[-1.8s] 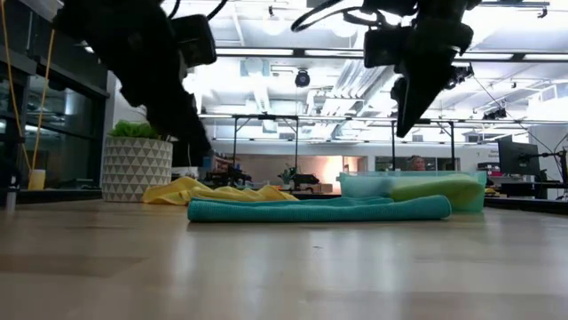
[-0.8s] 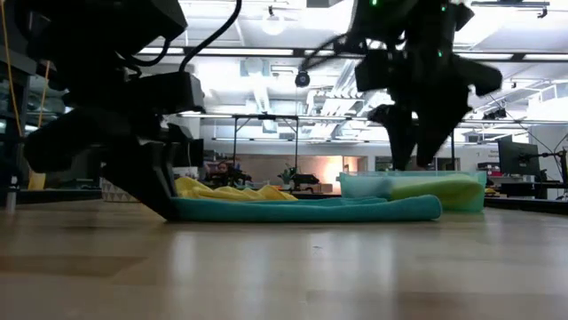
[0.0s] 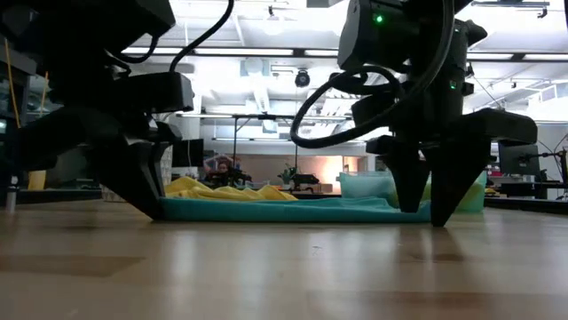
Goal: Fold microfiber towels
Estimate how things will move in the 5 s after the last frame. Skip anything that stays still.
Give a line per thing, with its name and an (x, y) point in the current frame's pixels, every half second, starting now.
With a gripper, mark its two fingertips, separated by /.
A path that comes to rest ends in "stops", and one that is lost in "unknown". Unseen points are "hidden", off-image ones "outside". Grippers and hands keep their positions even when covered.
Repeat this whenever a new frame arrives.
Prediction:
teal microfiber towel: (297, 211) (293, 211) (287, 213) (286, 213) (286, 213) (280, 213) (274, 213) (270, 213) (259, 213) (244, 195) (237, 190)
robot's left gripper: (148, 208)/(146, 209) (145, 205)/(141, 207) (151, 193)/(133, 194) (172, 173)/(153, 168) (174, 200)/(160, 197) (140, 214)/(137, 215) (132, 217)/(131, 217) (118, 210)/(118, 211) (114, 210)/(114, 210) (90, 144)/(89, 144) (116, 143)/(116, 143)
robot's right gripper: (434, 229)/(408, 223) (425, 224)/(410, 221) (424, 224)/(409, 221) (423, 224)/(409, 221) (424, 224)/(409, 221) (411, 222)/(404, 220) (396, 216)/(392, 217) (425, 224)/(409, 219) (422, 223)/(415, 220) (424, 189)/(424, 189) (377, 163)/(377, 163)

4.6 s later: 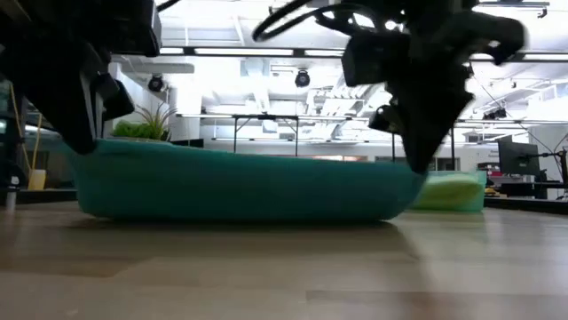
teal microfiber towel: (241, 186) (236, 191) (237, 194) (238, 194) (241, 197) (241, 201) (236, 205) (236, 205) (232, 206) (228, 207) (244, 207)
robot's left gripper: (93, 128)/(93, 127) (116, 149)/(116, 149) (132, 151)/(132, 151) (114, 156)/(117, 155) (104, 157)/(112, 156) (130, 117)/(132, 112) (157, 103)/(157, 91) (148, 159)/(152, 145) (125, 194)/(125, 194) (122, 201)/(122, 201) (127, 197)/(127, 197)
robot's right gripper: (416, 173)/(416, 173) (372, 164)/(372, 164) (363, 165)/(363, 165) (361, 166)/(361, 166) (362, 166)/(362, 166) (348, 162)/(350, 163) (383, 179)/(389, 182) (371, 179)/(388, 200) (352, 199)/(371, 220) (337, 195)/(358, 217) (351, 218)/(353, 219)

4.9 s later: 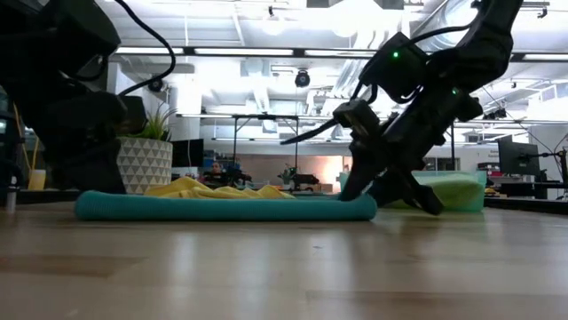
teal microfiber towel: (225, 207) (319, 205) (355, 194) (339, 189) (320, 187) (298, 194) (296, 196) (295, 199) (294, 199) (286, 200) (276, 202)
robot's left gripper: (124, 200)/(124, 200) (163, 136)/(163, 136) (191, 177)/(191, 177) (229, 199)/(229, 199) (229, 200)/(230, 200) (233, 198)/(233, 198) (235, 196)/(235, 196) (220, 182)/(220, 182) (253, 100)/(253, 100) (291, 135)/(291, 135) (248, 185)/(248, 185)
robot's right gripper: (346, 213)/(355, 222) (414, 202)/(414, 202) (431, 161)/(431, 161) (403, 142)/(403, 142) (325, 139)/(325, 139) (277, 170)/(277, 170) (260, 152)/(274, 168) (297, 103)/(316, 128) (357, 140)/(364, 156) (338, 182)/(339, 184) (338, 208)/(338, 208)

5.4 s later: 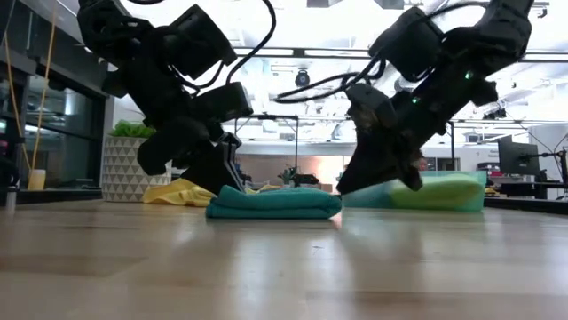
teal microfiber towel: (273, 204) (271, 203) (270, 203) (272, 202) (291, 192) (331, 173) (370, 154) (372, 158) (372, 170) (371, 180) (371, 185)
robot's left gripper: (247, 186)/(247, 186) (238, 157)/(238, 157) (197, 132)/(197, 132) (196, 195)/(196, 195) (214, 206)/(214, 206) (207, 165)/(207, 165) (196, 88)/(196, 88) (197, 93)/(197, 93) stops
robot's right gripper: (337, 191)/(338, 191) (344, 145)/(348, 151) (320, 171)/(343, 201) (310, 190)/(334, 222) (295, 190)/(320, 224) (313, 202)/(315, 204) (381, 124)/(382, 124) (375, 127)/(375, 127) (383, 158)/(383, 158) (375, 166)/(375, 166) (382, 158)/(384, 149)

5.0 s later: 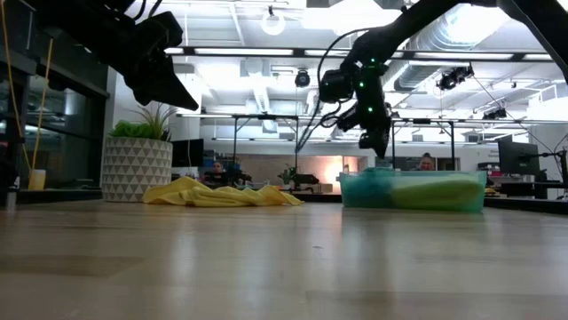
yellow microfiber towel: (220, 195) (220, 195) (220, 195) (220, 195) (220, 195) (220, 195) (221, 177) (174, 180) (158, 192) (156, 199) (159, 199)
robot's left gripper: (197, 93)/(197, 93) (198, 92)/(198, 92) (210, 97)/(213, 95) (180, 150)/(184, 154) (180, 166)/(182, 173) (179, 174)/(180, 176) (206, 128)/(206, 128) (143, 87)/(143, 87) (35, 187)/(35, 187) (38, 190)/(38, 190) (48, 187)/(48, 187)
robot's right gripper: (382, 158)/(384, 149) (354, 143)/(365, 143) (354, 88)/(365, 105) (362, 100)/(375, 118) (361, 99)/(374, 118) (362, 100)/(375, 119) (357, 90)/(369, 110) (355, 79)/(364, 103) (338, 115)/(350, 140) (277, 180)/(298, 194) (261, 192)/(284, 208)

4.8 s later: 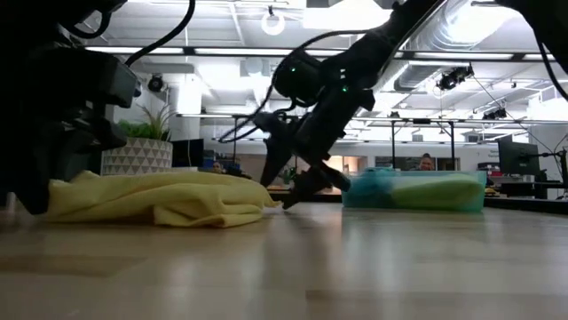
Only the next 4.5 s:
yellow microfiber towel: (157, 199) (162, 199) (169, 193) (177, 188) (201, 182) (225, 176) (244, 168) (257, 163) stops
robot's left gripper: (42, 188)/(42, 188) (61, 184)/(61, 184) (63, 184)/(63, 184) (91, 152)/(90, 152) (184, 124)/(183, 123) (201, 122)/(201, 121) (241, 98)/(242, 97) (260, 114)/(253, 110) (270, 168)/(262, 167) (267, 185)/(259, 185)
robot's right gripper: (261, 192)/(284, 207) (258, 195)/(277, 208) (262, 206)/(270, 212) (283, 138)/(283, 138) (299, 81)/(299, 81) (298, 81)/(298, 81) (307, 62)/(307, 62) (320, 42)/(320, 42) (320, 38)/(320, 38) (319, 37)/(319, 37)

